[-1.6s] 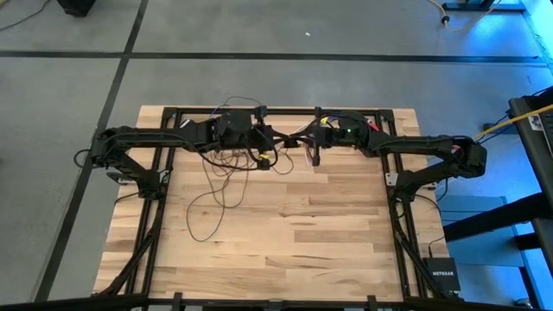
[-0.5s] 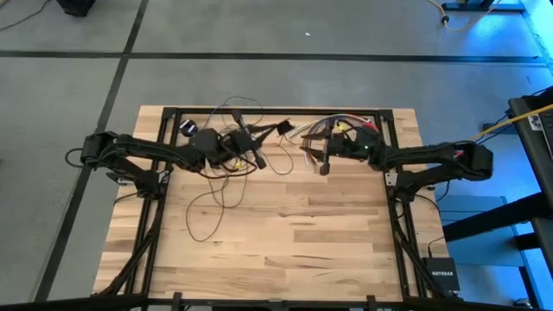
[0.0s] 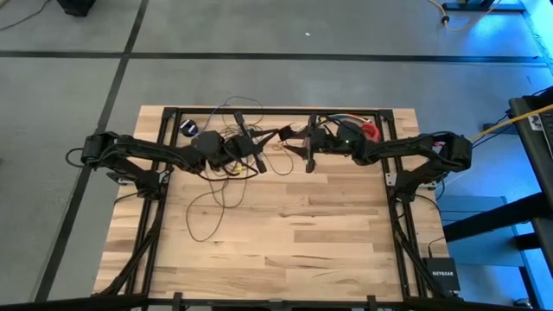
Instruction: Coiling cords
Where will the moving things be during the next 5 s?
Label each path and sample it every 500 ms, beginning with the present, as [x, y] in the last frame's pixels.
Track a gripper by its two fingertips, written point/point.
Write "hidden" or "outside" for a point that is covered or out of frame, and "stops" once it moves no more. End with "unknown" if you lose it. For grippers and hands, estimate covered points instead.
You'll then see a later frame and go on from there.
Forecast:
black power adapter: [286, 132] [286, 132] [286, 132] [287, 132] [287, 131] [285, 126] [285, 126] [285, 130] [288, 143] [290, 156] [291, 163]
robot's left gripper: [278, 130]/[279, 130] [278, 130]/[279, 130] [278, 130]/[279, 130] [278, 130]/[279, 131] [278, 129]/[278, 129] [278, 125]/[278, 126] [276, 121]/[277, 121] [278, 124]/[278, 125] [284, 146]/[284, 146] [285, 155]/[285, 155] [285, 155]/[285, 155]
robot's right gripper: [284, 145]/[285, 136] [283, 143]/[284, 138] [283, 145]/[284, 140] [276, 151]/[277, 143] [276, 147]/[276, 146] [271, 148]/[271, 147] [270, 152]/[270, 152] [280, 149]/[281, 144] [314, 157]/[316, 145] [294, 162]/[295, 150] [290, 162]/[290, 152]

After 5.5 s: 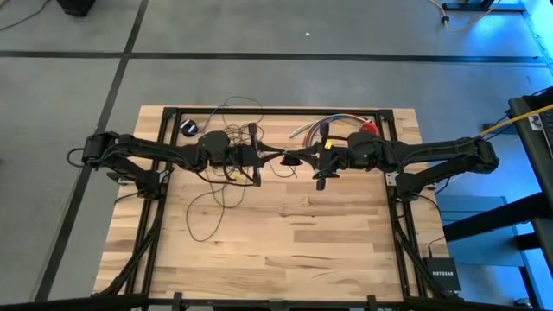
black power adapter: [291, 161] [307, 126] [303, 114] [298, 121] [298, 125] [300, 125] [298, 122] [295, 120] [295, 121] stops
robot's left gripper: [285, 153]/[285, 154] [279, 131]/[283, 142] [289, 131]/[292, 142] [290, 130]/[293, 140] [289, 128]/[289, 129] [278, 119]/[278, 119] [281, 129]/[282, 129] [278, 128]/[281, 133] [288, 123]/[292, 131] [293, 123]/[294, 124] [281, 117]/[281, 118]
robot's right gripper: [291, 152]/[291, 152] [311, 121]/[311, 120] [308, 110]/[308, 109] [302, 117]/[302, 116] [301, 118]/[301, 117] [303, 123]/[303, 123] [296, 116]/[296, 116] [298, 115]/[298, 114] [297, 115]/[297, 115] [296, 117]/[296, 116] [296, 121]/[296, 121]

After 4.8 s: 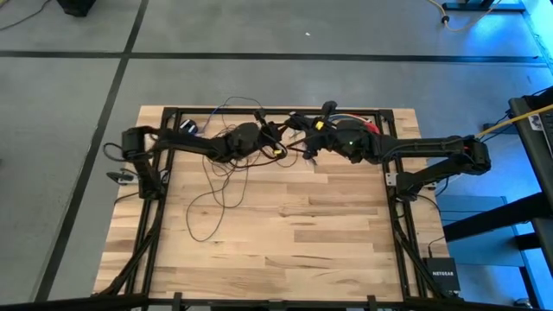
black power adapter: [294, 123] [295, 127] [293, 123] [291, 117] [290, 116] [290, 117] [288, 121] [285, 126] stops
robot's left gripper: [289, 123]/[289, 123] [272, 111]/[273, 111] [282, 126]/[282, 126] [291, 139]/[292, 139] [281, 129]/[284, 136] [287, 120]/[289, 128] [286, 124]/[288, 131] [286, 124]/[288, 132] [289, 132]/[290, 140] [283, 127]/[284, 135] [281, 130]/[282, 138]
robot's right gripper: [296, 118]/[296, 117] [296, 124]/[296, 124] [295, 118]/[295, 118] [290, 114]/[290, 113] [294, 112]/[294, 112] [293, 113]/[294, 112] [293, 113]/[293, 113] [288, 120]/[288, 120] stops

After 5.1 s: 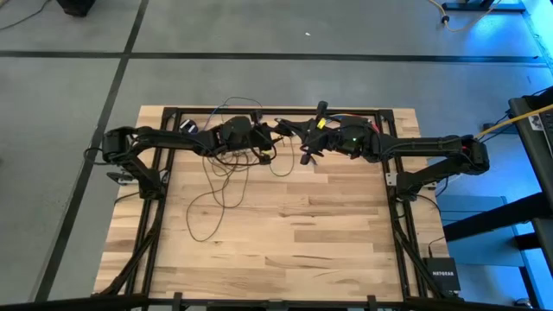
black power adapter: [283, 130] [284, 130] [289, 134] [285, 131] [280, 129] [276, 126] [274, 117] stops
robot's left gripper: [281, 130]/[283, 136] [277, 132]/[277, 132] [268, 130]/[268, 130] [272, 134]/[272, 134] [281, 134]/[281, 135] [285, 138]/[286, 140] [285, 135]/[287, 145] [286, 136]/[287, 142] [287, 134]/[288, 140] [282, 134]/[283, 139] [282, 132]/[284, 138]
robot's right gripper: [285, 123]/[286, 123] [286, 124]/[286, 123] [290, 130]/[290, 130] [287, 126]/[287, 125] [280, 123]/[280, 122] [279, 121]/[279, 120] [279, 112]/[279, 111] stops

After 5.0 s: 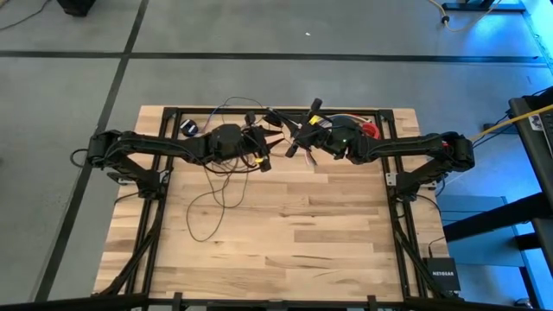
robot's left gripper: [282, 132]/[284, 138] [278, 131]/[280, 136] [279, 133]/[281, 138] [280, 133]/[281, 139] [281, 136]/[281, 137] [282, 141]/[282, 144] [262, 128]/[266, 139] [263, 132]/[267, 142] [270, 130]/[274, 140] [273, 133]/[275, 138] [264, 123]/[264, 123]

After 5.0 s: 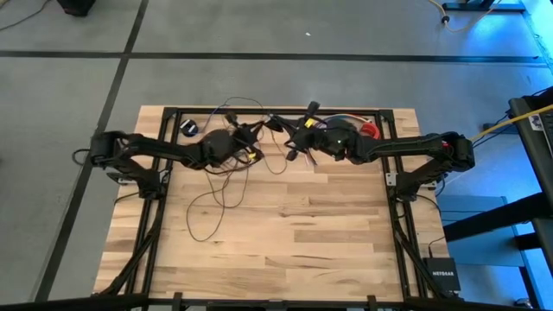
black power adapter: [274, 124] [276, 126] [275, 124] [276, 125] [277, 126] [276, 129] [271, 138] [266, 146] stops
robot's left gripper: [264, 123]/[264, 123] [259, 122]/[259, 123] [271, 136]/[271, 137] [282, 148]/[282, 148] [268, 135]/[268, 135] [267, 135]/[268, 135] [265, 135]/[265, 136] [261, 133]/[261, 134] [254, 109]/[260, 116] [255, 107]/[261, 115] [244, 95]/[251, 103]
robot's right gripper: [277, 119]/[277, 119] [279, 120]/[279, 120] [277, 120]/[277, 120] [278, 118]/[278, 118] [278, 119]/[278, 119] [278, 123]/[279, 122] [282, 120]/[283, 117] [283, 129]/[283, 127] [284, 124]/[285, 121] [282, 128]/[283, 118] [286, 120]/[289, 110]

